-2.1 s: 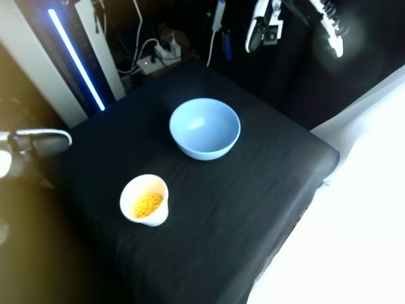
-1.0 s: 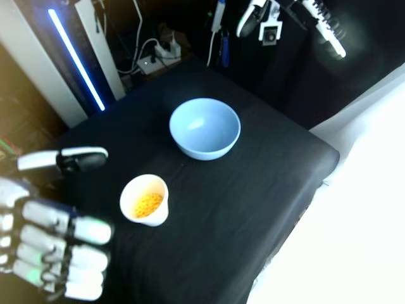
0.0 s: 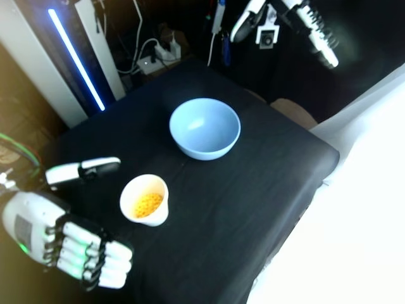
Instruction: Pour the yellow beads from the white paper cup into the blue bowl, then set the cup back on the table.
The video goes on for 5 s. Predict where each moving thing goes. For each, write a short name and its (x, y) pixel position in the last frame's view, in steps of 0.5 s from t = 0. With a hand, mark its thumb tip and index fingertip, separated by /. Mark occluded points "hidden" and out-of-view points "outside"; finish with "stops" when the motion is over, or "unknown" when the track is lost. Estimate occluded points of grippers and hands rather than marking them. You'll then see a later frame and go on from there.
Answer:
white paper cup: (145, 200) (145, 200) (145, 200) (145, 200) (145, 200) (145, 200) (145, 199) (144, 199) (147, 195) (152, 189) (159, 181)
yellow beads: (147, 205) (147, 205) (147, 205) (147, 205) (147, 205) (147, 205) (147, 204) (146, 203) (148, 200) (151, 193) (159, 183)
left robot hand: (119, 164)/(132, 251) (127, 168)/(143, 256) (130, 179)/(146, 266) (137, 176)/(158, 253) (144, 170)/(172, 244) (148, 169)/(178, 241) (149, 173)/(176, 230) (150, 177)/(175, 219) (154, 177)/(175, 209) (157, 170)/(181, 202) (160, 164)/(189, 192)
right robot hand: (233, 41)/(335, 65) (232, 42)/(333, 68) (228, 42)/(330, 71) (224, 42)/(328, 74) (222, 42)/(326, 77) (221, 40)/(326, 76) (221, 40)/(325, 77) (220, 41)/(324, 79) (219, 43)/(322, 81) (220, 45)/(320, 82) (220, 47)/(318, 85)

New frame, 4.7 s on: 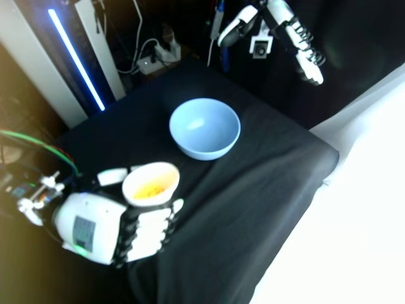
white paper cup: (152, 189) (163, 176) (174, 163) (184, 142) hidden hidden hidden (188, 132) (192, 127) (195, 123) hidden
yellow beads: (151, 193) (164, 177) (178, 161) hidden hidden hidden hidden hidden hidden hidden hidden
left robot hand: (156, 170)/(182, 201) (163, 159)/(194, 187) (170, 149)/(206, 173) (177, 134)/(216, 151) (185, 117)/(226, 117) (186, 119)/(227, 113) (185, 124)/(225, 117) (185, 130)/(223, 120) (186, 129)/(230, 117) (187, 129)/(236, 115) (177, 119)/(220, 111)
right robot hand: (220, 46)/(320, 83) (220, 48)/(317, 87) (219, 51)/(314, 90) (218, 56)/(310, 94) (217, 59)/(304, 100) (218, 60)/(304, 102) (219, 61)/(304, 102) stops

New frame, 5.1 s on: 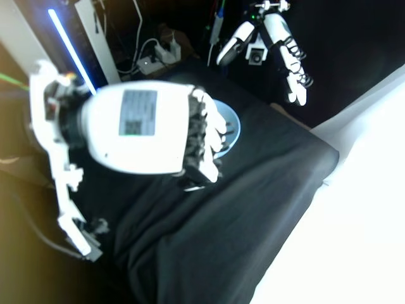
white paper cup: hidden (170, 143) (146, 170) (131, 188) (132, 191) (139, 192) (132, 201) (134, 200) (136, 198) (140, 205) (149, 208)
left robot hand: (174, 117)/(215, 111) (155, 130)/(202, 153) (142, 157)/(180, 180) (133, 174)/(166, 198) (133, 176)/(165, 199) (140, 175)/(170, 200) (135, 181)/(166, 212) (139, 178)/(176, 220) (143, 175)/(185, 229) (152, 172)/(183, 244) (154, 168)/(181, 255)
right robot hand: (219, 64)/(302, 104) (218, 64)/(302, 104) (220, 66)/(303, 104) (220, 68)/(303, 104) (219, 67)/(302, 104) (218, 67)/(301, 105) (216, 68)/(301, 106) (216, 69)/(300, 108) (215, 70)/(299, 109) (216, 73)/(298, 110) (215, 74)/(297, 111)

